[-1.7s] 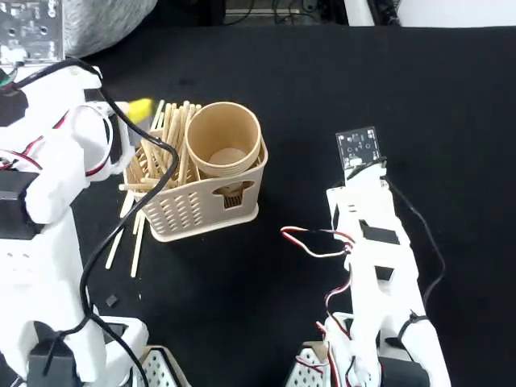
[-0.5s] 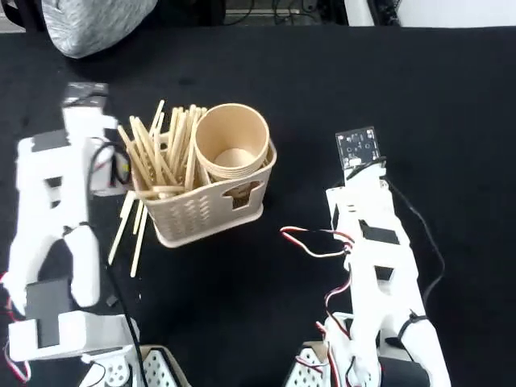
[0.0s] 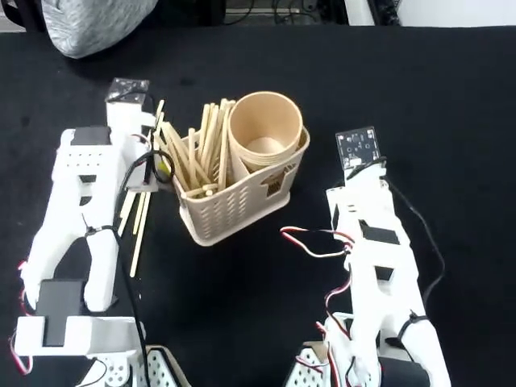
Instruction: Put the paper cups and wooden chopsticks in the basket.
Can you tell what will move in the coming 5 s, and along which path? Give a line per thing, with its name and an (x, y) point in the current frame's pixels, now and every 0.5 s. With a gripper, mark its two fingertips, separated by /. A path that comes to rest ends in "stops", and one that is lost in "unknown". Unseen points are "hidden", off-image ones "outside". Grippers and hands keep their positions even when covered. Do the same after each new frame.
wooden chopstick: (148, 167) (141, 168) (134, 169) (130, 172) stops
wooden chopstick: (145, 210) (134, 208) (124, 206) (121, 209) (121, 213) (122, 214) (122, 214) (122, 214) (118, 210) (103, 186) (77, 135)
wooden chopstick: (142, 164) (139, 163) (136, 161) (117, 176) (93, 193) (115, 223) (115, 223) (115, 223) (116, 210) (100, 185) (75, 132)
wooden chopstick: (131, 202) (126, 200) (122, 198) (89, 199) (48, 200) (78, 310) stops
left gripper: (135, 169)/(170, 171) (133, 167)/(156, 169) (132, 164)/(142, 167) (95, 173)/(106, 174) (50, 184)/(64, 184) (2, 165)/(13, 163) (73, 189)/(89, 188) (127, 192)/(157, 199) (123, 188)/(133, 191) (105, 161)/(114, 162) (69, 116)/(85, 113)

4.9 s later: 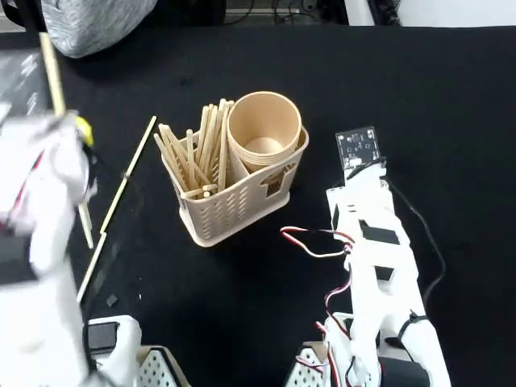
wooden chopstick: (128, 175) hidden hidden (128, 175) (128, 175) (129, 175) (114, 151) (89, 140) (47, 123) (140, 106) (185, 148)
wooden chopstick: (68, 141) (115, 112) (157, 118) (185, 164) stops
wooden chopstick: (65, 137) (114, 112) (156, 121) (183, 167) stops
left gripper: (60, 119)/(76, 116) (106, 103)/(123, 99) (132, 105)/(163, 103) (103, 129)/(163, 126) (83, 154)/(131, 153) (114, 159)/(142, 162) (111, 143)/(123, 146) (84, 123)/(94, 124) (46, 119)/(62, 116) (140, 112)/(155, 109) (90, 137)/(140, 128)

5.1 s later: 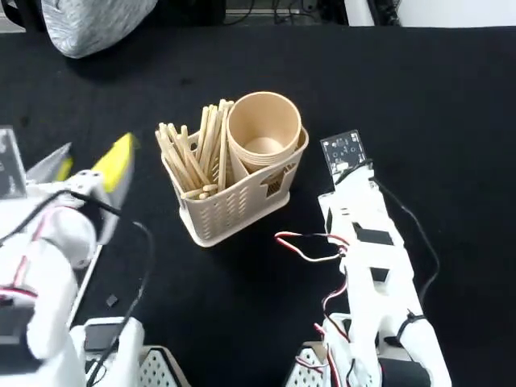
wooden chopstick: (74, 310) (74, 310) (66, 278) (49, 207) (86, 137) (144, 101) (168, 99) (197, 116) (209, 126) stops
left gripper: (71, 143)/(131, 133) (71, 224)/(110, 228) (67, 218)/(88, 220) (35, 160)/(53, 159) (64, 96)/(81, 94) (123, 53)/(140, 54) (150, 43)/(165, 45) (150, 93)/(184, 96) (104, 159)/(150, 154) (82, 208)/(113, 199) (90, 241)/(104, 238)
right gripper: (341, 212)/(350, 210) (341, 212)/(350, 210) (341, 212)/(350, 210) (341, 212)/(350, 210) (341, 212)/(350, 210) (341, 212)/(350, 210) (341, 212)/(350, 210) (341, 212)/(350, 210) (341, 212)/(350, 210) (341, 212)/(350, 210) (327, 231)/(335, 228)

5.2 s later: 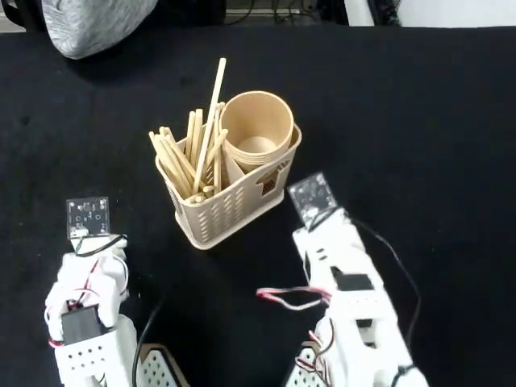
right gripper: (317, 244)/(326, 240) (335, 247)/(343, 244) stops

